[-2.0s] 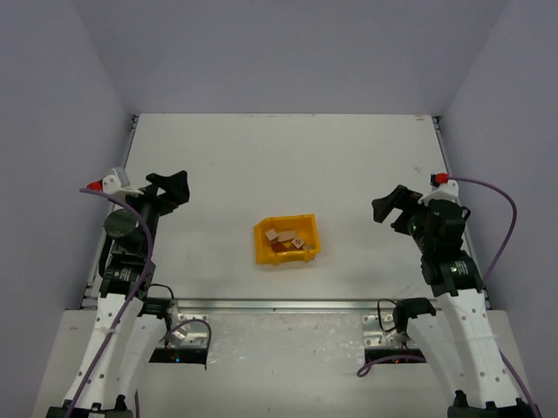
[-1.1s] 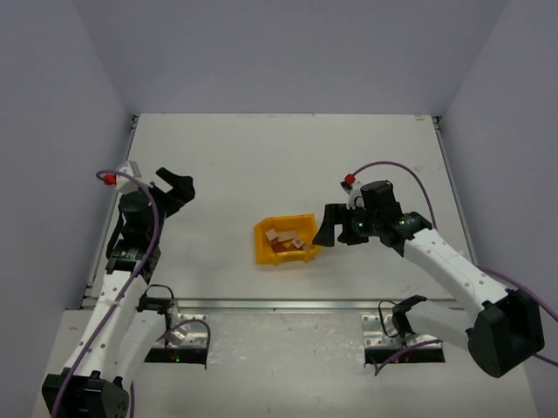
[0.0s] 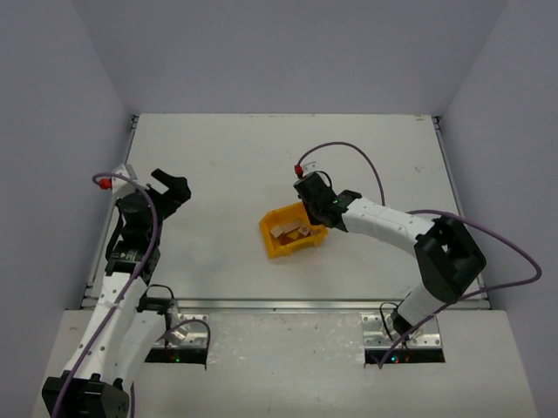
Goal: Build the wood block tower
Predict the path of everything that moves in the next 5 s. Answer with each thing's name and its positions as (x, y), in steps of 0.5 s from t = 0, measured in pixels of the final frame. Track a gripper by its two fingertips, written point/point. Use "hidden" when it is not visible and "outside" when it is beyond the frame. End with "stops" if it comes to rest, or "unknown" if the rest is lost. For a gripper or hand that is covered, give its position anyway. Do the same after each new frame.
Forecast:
yellow plastic bin: (293, 230) (304, 185) (303, 161) (291, 167) (284, 172) (328, 157) (371, 142) (366, 155) (319, 170) (343, 157) (372, 171)
long wooden plank block: (290, 227) hidden hidden hidden hidden hidden (252, 219) stops
small wooden cube: (315, 233) hidden hidden hidden (246, 243) (238, 253) (231, 263) stops
small wooden cube: (276, 232) hidden hidden hidden hidden hidden (221, 210) stops
small wooden cube: (304, 231) hidden hidden (289, 197) (282, 199) stops
red-brown triangular block: (285, 240) hidden hidden hidden hidden hidden (286, 219) stops
small red-brown roof block: (298, 237) hidden (303, 172) (294, 182) (289, 187) stops
right gripper: (311, 223)/(316, 222) (306, 195)/(311, 192) (299, 160)/(303, 161) (284, 157)/(288, 158) (274, 159)/(278, 160) (324, 146)/(328, 148) (374, 132)/(377, 135) (370, 142)/(372, 145) (329, 159)/(332, 162) (367, 156)/(372, 159) (395, 173)/(398, 177)

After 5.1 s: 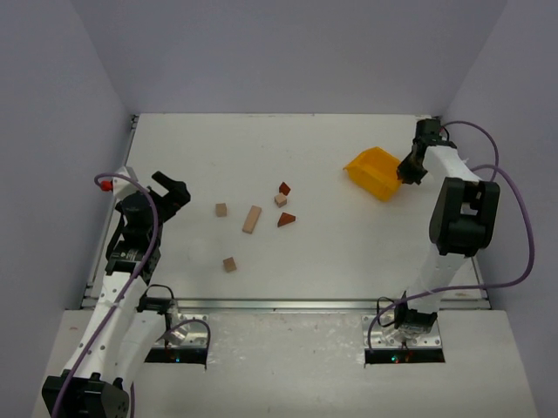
long wooden plank block: (252, 219) (252, 219) (252, 219) (252, 219) (252, 219) (252, 219) (253, 219) (260, 228) (272, 255) (273, 256) (269, 253)
right gripper: (398, 175)/(402, 179) (395, 165)/(422, 192) (320, 165)/(341, 165) (279, 211)/(295, 198) (244, 217)/(265, 211) (237, 223)/(260, 218) (242, 222)/(260, 218) (254, 232)/(265, 227) (271, 259)/(274, 249) (273, 262)/(275, 250) (269, 260)/(272, 246)

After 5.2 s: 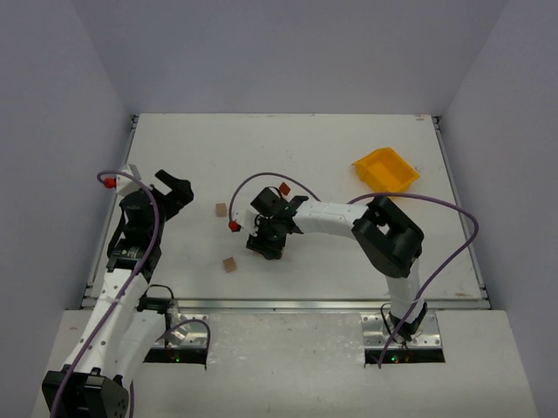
small wooden cube: (229, 265) (229, 265) (229, 265) (231, 265) (234, 267) (244, 258) (251, 247) (254, 245) (259, 244) stops
right gripper: (268, 259)/(271, 245) (240, 265)/(253, 250) (222, 274)/(241, 260) (224, 271)/(239, 260) (229, 272)/(240, 261) (241, 264)/(248, 252) (249, 253)/(253, 241) (252, 249)/(255, 238) (258, 247)/(261, 237) stops

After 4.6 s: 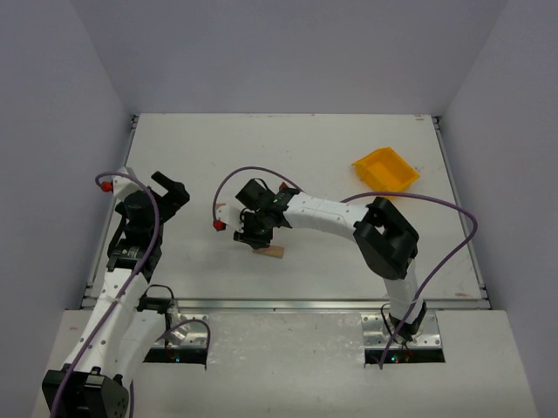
right gripper: (256, 249)/(260, 238) (255, 250)/(260, 239) (255, 249)/(260, 239) (255, 249)/(259, 238) (255, 248)/(259, 238) (255, 248)/(259, 238) (256, 252)/(261, 237) (249, 247)/(257, 229) (222, 224)/(237, 206) (215, 224)/(236, 207) (208, 225)/(235, 208)

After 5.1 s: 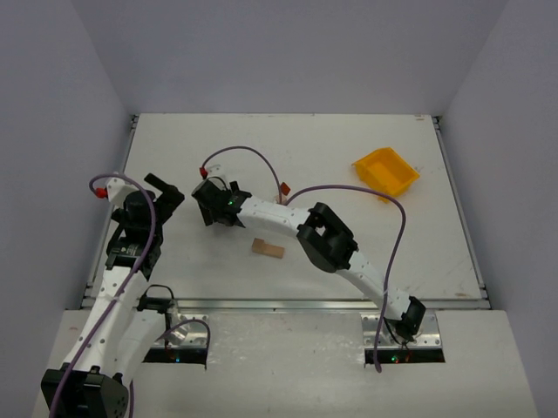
small wooden cube: hidden hidden hidden hidden (281, 245) (276, 245) (273, 246) stops
left gripper: (147, 176)/(176, 187) (148, 176)/(176, 187) (152, 174)/(183, 186) (173, 170)/(206, 182) (195, 172)/(225, 189) stops
right gripper: (208, 225)/(235, 208) (210, 219)/(231, 208) (217, 217)/(229, 209) (234, 225)/(242, 216) (269, 244)/(273, 232) (274, 250)/(276, 237) (271, 251)/(273, 238) (270, 252)/(272, 240) stops

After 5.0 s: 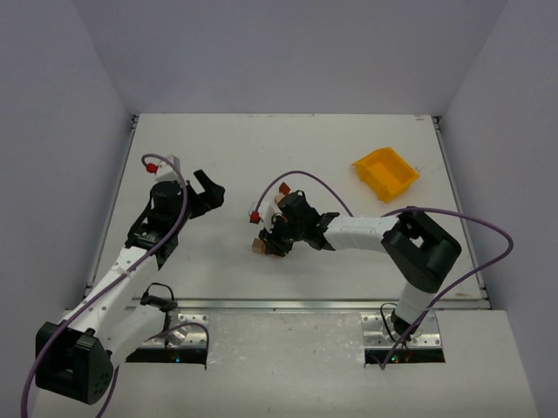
right gripper: (267, 253)/(270, 240) (266, 253)/(269, 240) (266, 253)/(269, 240) (266, 253)/(269, 240) (266, 253)/(269, 240) (265, 255)/(269, 239) (264, 259)/(270, 235) (263, 257)/(271, 233) (268, 220)/(283, 208) (273, 218)/(290, 205) (274, 213)/(290, 201)

